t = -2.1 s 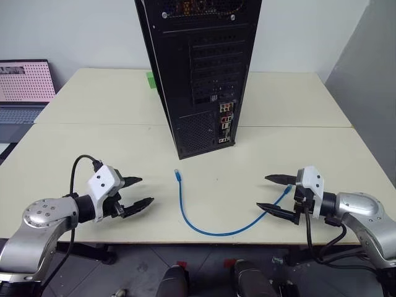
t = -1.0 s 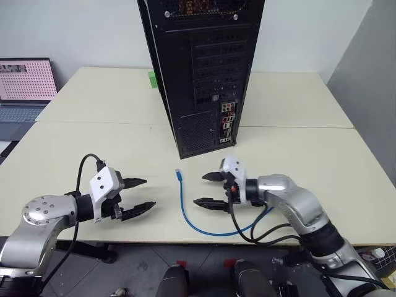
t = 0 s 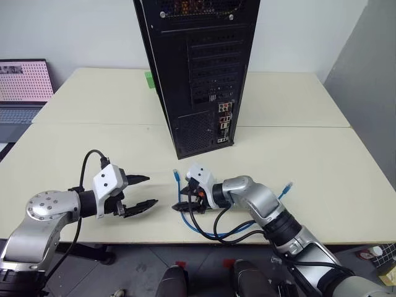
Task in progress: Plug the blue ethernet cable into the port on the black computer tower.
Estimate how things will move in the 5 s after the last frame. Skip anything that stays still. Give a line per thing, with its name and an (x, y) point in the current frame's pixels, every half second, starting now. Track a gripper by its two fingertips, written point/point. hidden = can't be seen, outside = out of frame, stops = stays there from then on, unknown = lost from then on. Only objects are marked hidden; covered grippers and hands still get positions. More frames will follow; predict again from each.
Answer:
blue ethernet cable: (224, 212) (232, 211) (263, 208) (286, 205) (286, 205) (285, 205) (282, 204) (279, 203) (277, 204) (278, 203) (281, 203)
left gripper: (150, 178)/(158, 200) (152, 178)/(160, 200) (163, 183)/(169, 207) (174, 188)/(179, 212) (176, 188)/(181, 212) (181, 185)/(185, 209) (192, 180)/(195, 204) (201, 181)/(203, 202) (206, 185)/(206, 199) (208, 190)/(207, 196) (213, 186)/(212, 192)
right gripper: (179, 192)/(171, 207) (188, 194)/(186, 198) (221, 194)/(220, 199) (236, 190)/(234, 203) (223, 184)/(219, 200) (220, 188)/(218, 197) (216, 188)/(215, 193) (212, 189)/(211, 194) (209, 191)/(209, 196) (214, 191)/(213, 199) (233, 187)/(232, 207)

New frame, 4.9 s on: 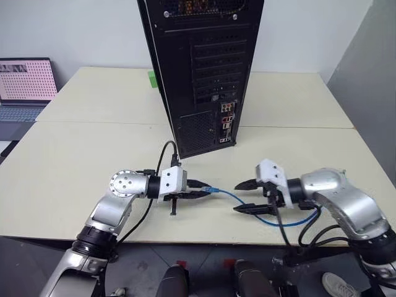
blue ethernet cable: (281, 203) (283, 202) (286, 201) (286, 200) (289, 197) (289, 185) (287, 178) (285, 172) (283, 171) (281, 171) (280, 170)
left gripper: (212, 187)/(211, 192) (217, 183)/(215, 190) (222, 178)/(218, 187) (222, 178)/(219, 186) (202, 158)/(213, 176) (188, 143)/(213, 160) (190, 140)/(218, 157) (191, 139)/(222, 153) (192, 139)/(223, 155) (191, 140)/(222, 155) (188, 140)/(218, 155)
right gripper: (234, 188)/(233, 209) (228, 185)/(227, 199) (223, 181)/(220, 190) (222, 181)/(219, 187) (229, 170)/(227, 174) (232, 148)/(229, 152) (229, 134)/(227, 138) (227, 124)/(225, 127) (225, 123)/(223, 127) (224, 122)/(222, 126) (222, 121)/(220, 124)

